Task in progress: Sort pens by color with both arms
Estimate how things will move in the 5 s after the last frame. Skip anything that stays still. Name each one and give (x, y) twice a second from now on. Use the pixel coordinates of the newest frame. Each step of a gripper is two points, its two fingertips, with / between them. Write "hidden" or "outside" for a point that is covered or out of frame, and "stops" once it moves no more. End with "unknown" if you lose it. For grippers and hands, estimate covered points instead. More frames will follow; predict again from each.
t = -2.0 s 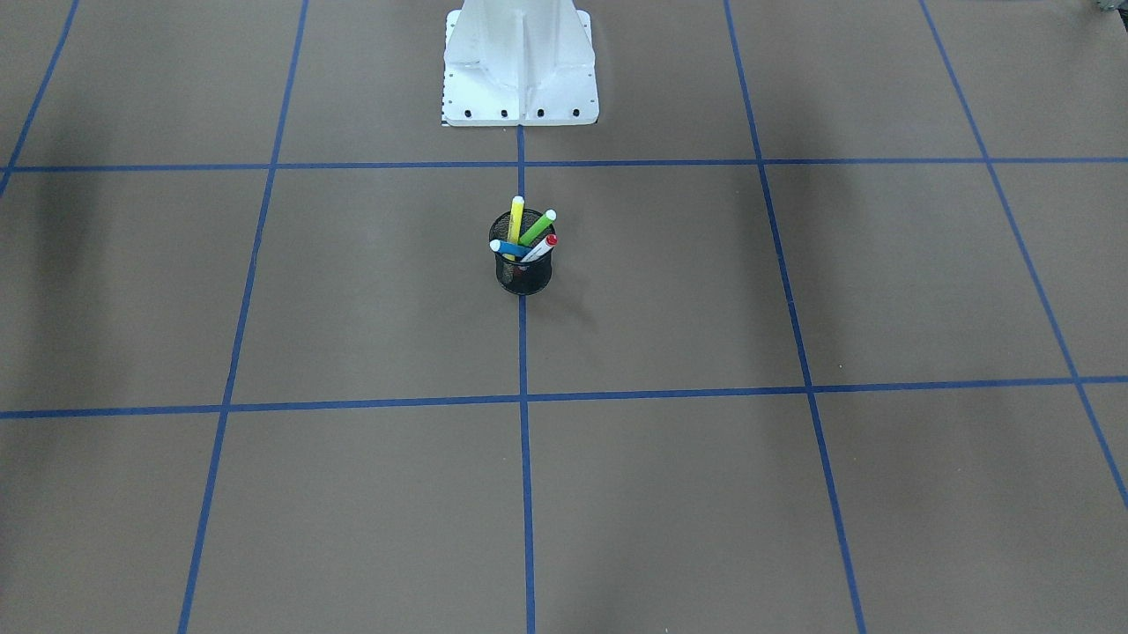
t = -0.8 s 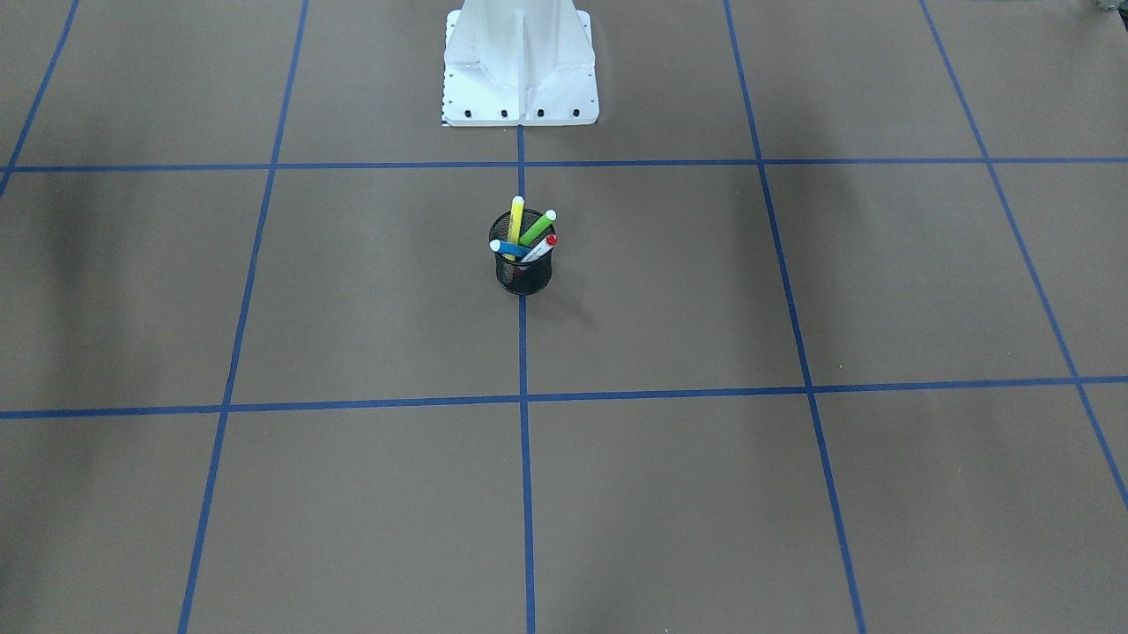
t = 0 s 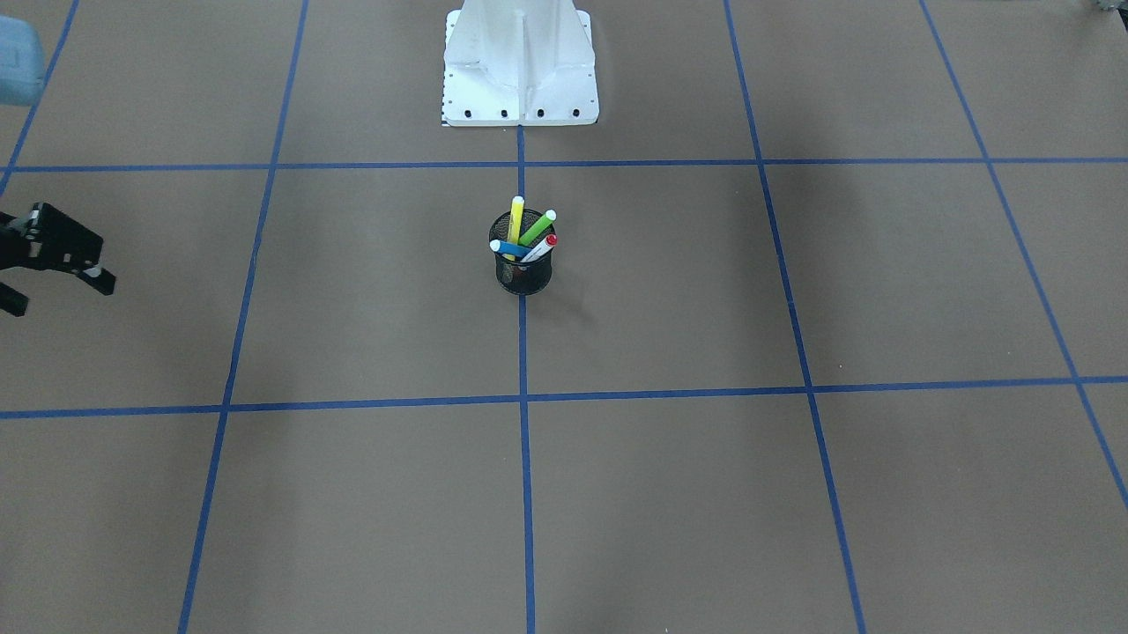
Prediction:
robot's left gripper: outside outside/(1123, 242) (1106, 276)/(1041, 271) (1026, 284)/(966, 279) stops
robot's right gripper: (109, 291)/(27, 312) (254, 263)/(180, 280) (378, 252)/(309, 254) (465, 250)/(404, 241) (498, 252)/(444, 246) (505, 254)/(459, 250) (509, 251)/(467, 248) (508, 253)/(474, 250) (506, 254)/(478, 252) (508, 257)/(487, 255) (506, 255)/(493, 254)

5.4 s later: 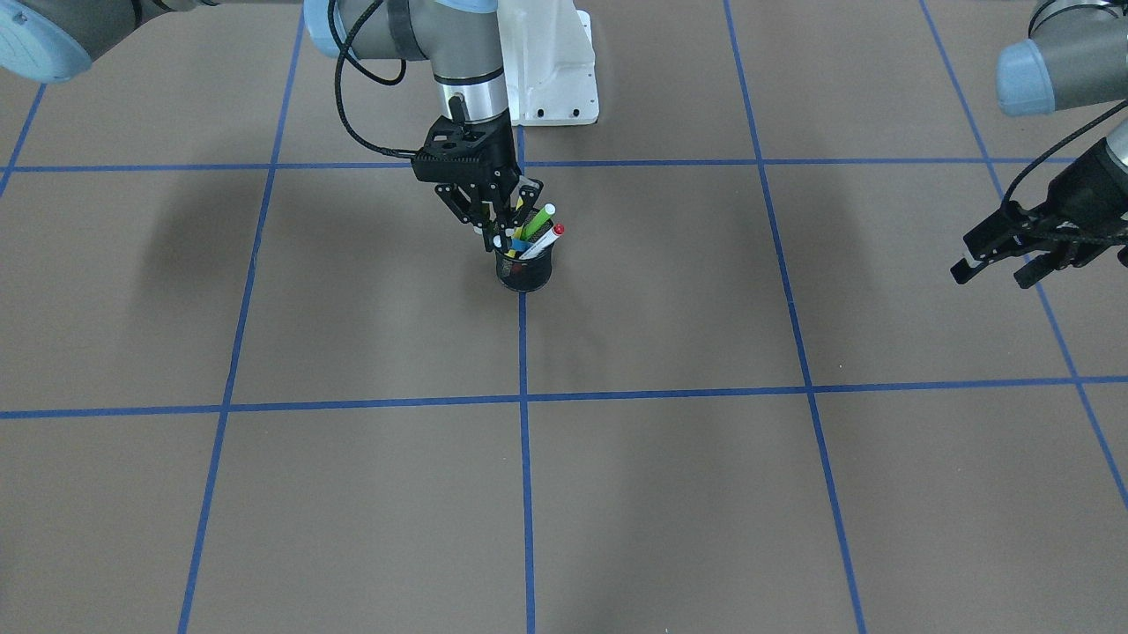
blue pen: (518, 247) (508, 244) (483, 248) (449, 260) (429, 288) (409, 379) (387, 471) (361, 564) (371, 541) (383, 512) (389, 485)
robot's right gripper: (506, 252)/(493, 251) (500, 248)/(487, 248) (470, 242)/(456, 241) (429, 264)/(415, 264) (407, 305)/(390, 305) (400, 367)/(381, 367) (384, 462)/(365, 462) (363, 557)/(343, 556) (344, 576)/(325, 574) (374, 538)/(356, 537) (403, 490)/(347, 488)

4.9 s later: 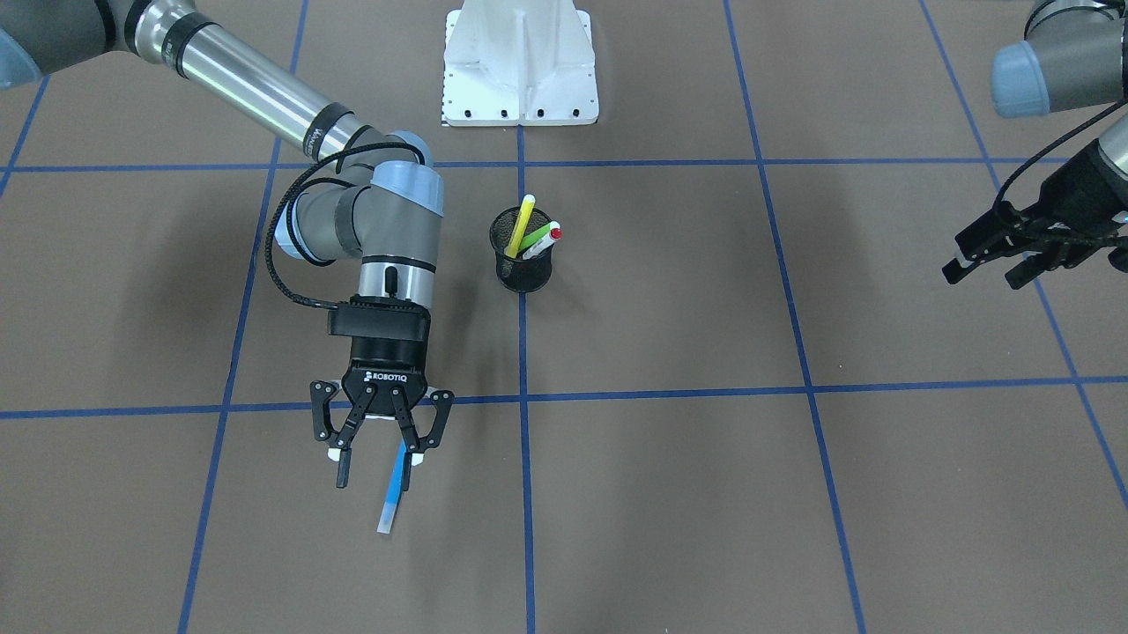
blue pen: (393, 486) (360, 475) (354, 473) stops
robot's left gripper: (1009, 284)/(949, 279) (1008, 284)/(948, 278) (1007, 283)/(948, 276) (1007, 281)/(947, 274) (1003, 277)/(943, 269) (925, 274)/(865, 266) (792, 273)/(729, 266) (675, 247)/(610, 243) (625, 241)/(563, 238) (585, 237)/(550, 234) (570, 235)/(534, 232)
robot's right gripper: (399, 495)/(351, 493) (446, 453)/(359, 458) (483, 399)/(401, 412) (487, 306)/(411, 313) (497, 262)/(427, 267) (493, 257)/(421, 264) (408, 293)/(328, 307) (300, 317)/(211, 337) (219, 323)/(126, 350) stops

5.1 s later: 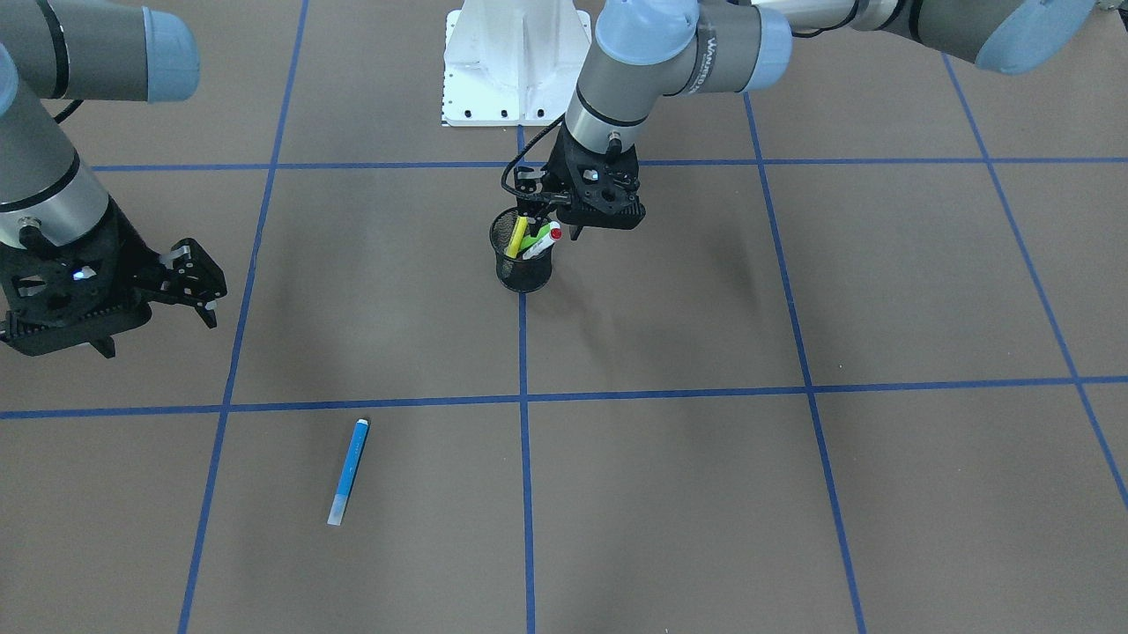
robot's left gripper: (571, 235)/(534, 232) (559, 232)/(522, 230) (564, 249)/(526, 248) (574, 261)/(538, 260) (568, 256)/(535, 254) (566, 251)/(535, 249) (567, 251)/(536, 250) (563, 247)/(534, 246) stops

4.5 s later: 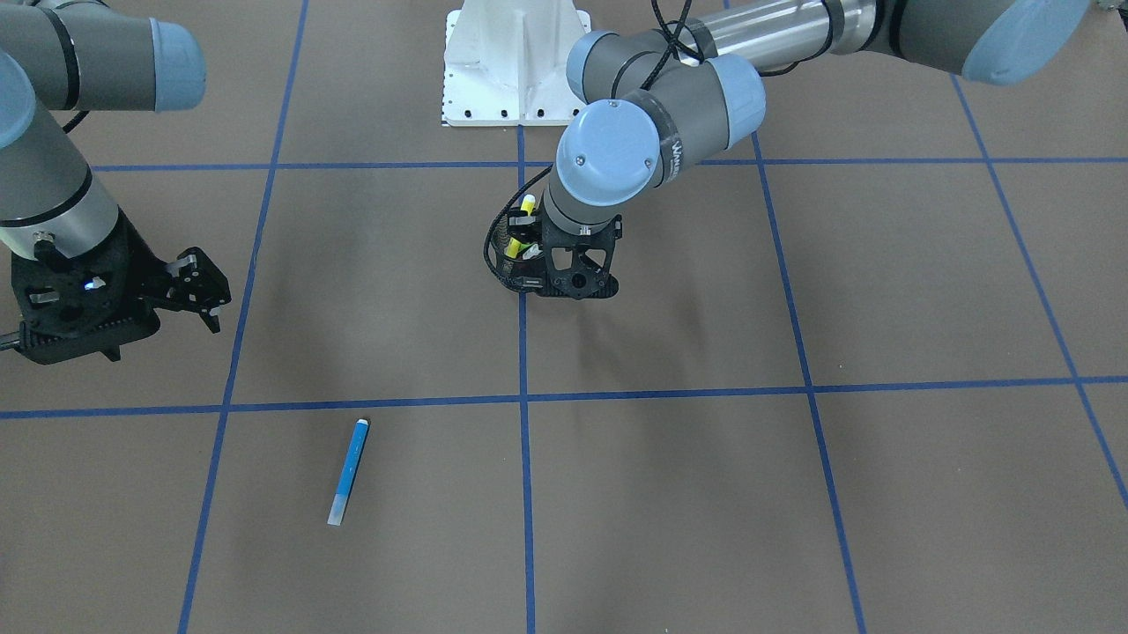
white marker with red cap: (534, 250) hidden hidden hidden hidden (538, 180) (543, 183) (527, 237) (490, 341) (452, 444) (431, 475)
robot's left gripper: (566, 244)/(542, 243) (564, 240)/(539, 239) (558, 239)/(542, 238) (551, 230)/(538, 229) (551, 194)/(539, 191) (555, 172)/(542, 168) (568, 167)/(554, 162) (569, 223)/(554, 218) (530, 324)/(515, 319) (478, 408)/(463, 405) (438, 445)/(423, 444)

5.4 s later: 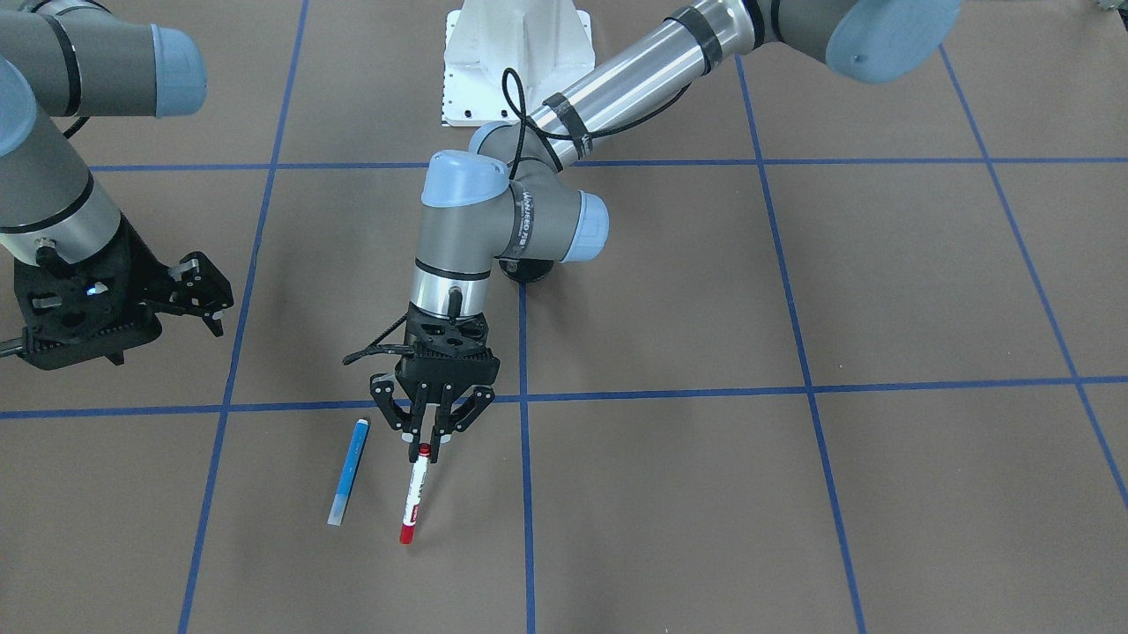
white marker with red cap: (416, 495) (412, 492) (408, 489) (405, 484) (401, 479) stops
robot's left gripper: (429, 459)/(414, 458) (416, 463)/(401, 463) (421, 462)/(403, 462) (434, 456)/(380, 455) (428, 442)/(350, 434) (422, 399)/(339, 392) (491, 324)/(413, 315) (565, 275)/(495, 264) (593, 244)/(527, 230) (658, 232)/(588, 215) (742, 243)/(674, 220)
robot's right gripper: (218, 333)/(127, 359) (219, 332)/(128, 359) (218, 333)/(127, 359) (219, 333)/(127, 359) (218, 333)/(127, 360) (218, 334)/(126, 360) (217, 334)/(126, 360) (217, 334)/(125, 360) (226, 333)/(135, 356) (319, 315)/(236, 332) (444, 286)/(370, 293)

